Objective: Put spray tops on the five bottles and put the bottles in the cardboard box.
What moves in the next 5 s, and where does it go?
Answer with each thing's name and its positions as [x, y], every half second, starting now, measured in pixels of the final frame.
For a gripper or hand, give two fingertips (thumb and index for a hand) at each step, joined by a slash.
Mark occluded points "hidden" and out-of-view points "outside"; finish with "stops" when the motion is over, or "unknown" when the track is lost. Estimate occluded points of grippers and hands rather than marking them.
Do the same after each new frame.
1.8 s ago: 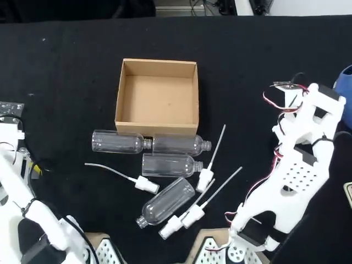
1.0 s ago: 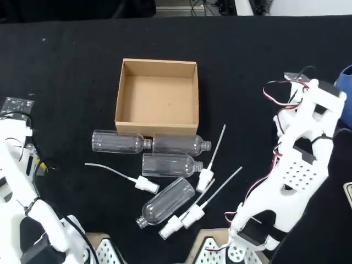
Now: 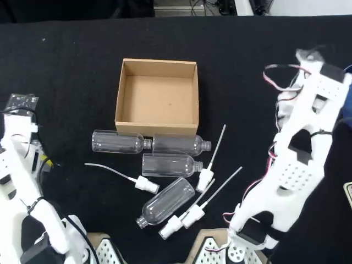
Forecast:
clear plastic bottle: [36, 160] [62, 152] [75, 140] [88, 127] [101, 115] [114, 119] [128, 122] stops
white spray top: hidden hidden hidden hidden [158, 28] [142, 38] [125, 48] [122, 73] [129, 94] [130, 103] [127, 104]
left gripper: [25, 164]/[53, 166] [51, 131]/[81, 129] [62, 122]/[94, 122] [74, 112]/[106, 114] [86, 103]/[119, 107] [101, 105]/[133, 113] [116, 108]/[147, 119] stops
right gripper: [293, 103]/[306, 106] [286, 52]/[304, 55] [239, 39]/[260, 41] [192, 27]/[216, 26] [145, 14]/[173, 12] [127, 29]/[153, 22] [109, 43]/[134, 32] [108, 72]/[129, 61] [113, 90]/[136, 76] [137, 78]/[151, 69] [142, 74]/[151, 70]

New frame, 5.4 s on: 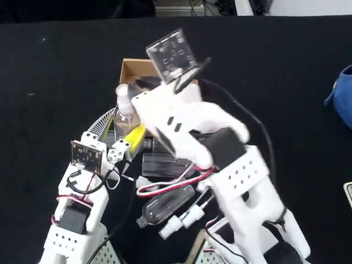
clear plastic bottle: [127, 122] [128, 122] [128, 122] [128, 122] [128, 122] [106, 121] [68, 119] [30, 118] hidden hidden hidden
white spray top: [124, 103] [129, 104] [129, 104] [129, 104] [129, 104] [104, 103] [63, 100] [21, 98] hidden hidden hidden
left gripper: [116, 107]/[147, 117] [117, 107]/[148, 116] [117, 107]/[148, 116] [117, 107]/[148, 116] [117, 107]/[148, 116] [93, 108]/[124, 112] [54, 109]/[84, 106] [16, 110]/[45, 100] [0, 115]/[22, 100] [0, 122]/[12, 106] [0, 130]/[2, 111]
right gripper: [129, 84]/[138, 79] [212, 84]/[222, 81] [197, 101]/[207, 99] [197, 105]/[206, 103] [197, 106]/[205, 104] [207, 104]/[216, 103] [224, 102]/[234, 102] [242, 100]/[251, 101] [249, 101]/[258, 102] [250, 102]/[259, 104] [251, 104]/[260, 106]

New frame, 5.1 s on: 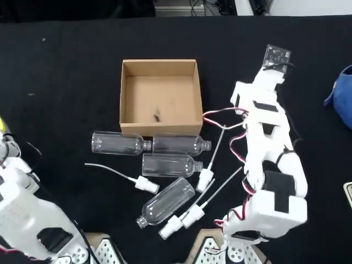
clear plastic bottle: hidden hidden hidden hidden hidden hidden [36, 87] [110, 65] [121, 59] [122, 58] [124, 55]
white spray top: hidden hidden hidden hidden hidden hidden [29, 68] [107, 48] [119, 43] [123, 40] [122, 38]
left gripper: [0, 131]/[0, 112] [0, 138]/[0, 118] [0, 136]/[0, 116] [0, 136]/[0, 116] [0, 134]/[0, 114] [3, 124]/[9, 106] [18, 74]/[52, 65] [97, 46]/[129, 48] [110, 42]/[140, 46] [113, 38]/[141, 41] [114, 38]/[142, 38]
human hand: outside outside outside outside outside outside outside outside [119, 263]/[115, 256] [127, 258]/[123, 242] [130, 257]/[127, 241]

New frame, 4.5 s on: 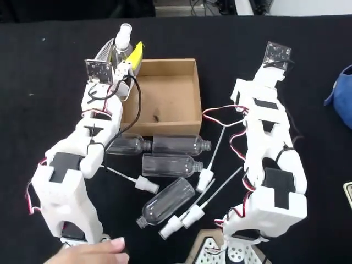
clear plastic bottle: [122, 58] [124, 55] [126, 61] [126, 63] [127, 65] [128, 70] [129, 71] [131, 70] [132, 72] stops
white spray top: [123, 40] [122, 38] [122, 43] [122, 45] [123, 47] [125, 52] [129, 53] [133, 51] stops
left gripper: [113, 38]/[141, 41] [114, 38]/[142, 38] [115, 45]/[144, 43] [115, 47]/[143, 45] [116, 48]/[144, 47] [118, 53]/[147, 53] [119, 51]/[156, 54] [118, 46]/[157, 49] [118, 49]/[156, 52] [110, 60]/[145, 63] [98, 75]/[127, 75]
human hand: [127, 258]/[123, 242] [130, 257]/[127, 241] [132, 252]/[130, 238] [134, 249]/[132, 236] [136, 249]/[134, 237] [137, 251]/[135, 239] [133, 249]/[131, 237] [129, 249]/[127, 236] [125, 258]/[123, 245] outside outside

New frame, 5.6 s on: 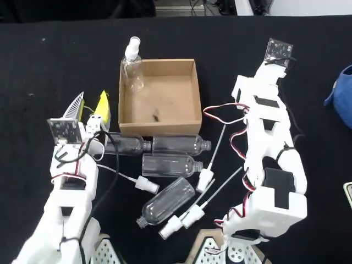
white spray top: [132, 53] [132, 53] [132, 53] [132, 53] [132, 53] [132, 53] [132, 53] [132, 53] [132, 53] [132, 53] [145, 62]
clear plastic bottle: [120, 144] [120, 144] [120, 144] [120, 144] [119, 144] [109, 145] [99, 145] [93, 145] [93, 143] [93, 142] [82, 141]
left gripper: [83, 92]/[105, 91] [74, 122]/[102, 122] [66, 133]/[96, 132] [73, 128]/[102, 129] [86, 128]/[117, 132] [77, 133]/[103, 140] [67, 139]/[89, 147] [67, 140]/[83, 153] [82, 135]/[90, 156] [96, 130]/[98, 159] [81, 132]/[86, 159]

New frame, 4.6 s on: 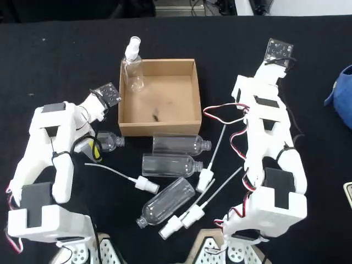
cardboard box: [159, 97] [160, 93] [160, 90] [160, 87] [160, 87] [160, 87] [160, 87] [160, 87] [163, 88] [166, 88] [169, 88]
clear plastic bottle: [133, 73] [139, 79] [145, 86] [149, 90] [149, 87] [149, 87] [149, 87] [149, 87] [152, 89] [155, 89] [157, 90]
white spray top: [132, 53] [148, 64] [163, 75] [176, 82] [175, 76] [175, 76] [175, 76] [175, 76] [177, 76] [180, 76] [182, 76]
clear plastic bottle: [93, 142] [79, 141] [64, 139] [52, 142] [49, 155] [37, 154] [30, 155] [30, 152] stops
left gripper: [99, 129]/[99, 160] [76, 132]/[82, 159] [54, 135]/[66, 158] [36, 142]/[53, 162] [33, 159]/[53, 174] [39, 130]/[60, 143] [64, 98]/[86, 106] [96, 88]/[118, 92] [103, 86]/[123, 90] [109, 81]/[128, 84] [112, 75]/[132, 77]

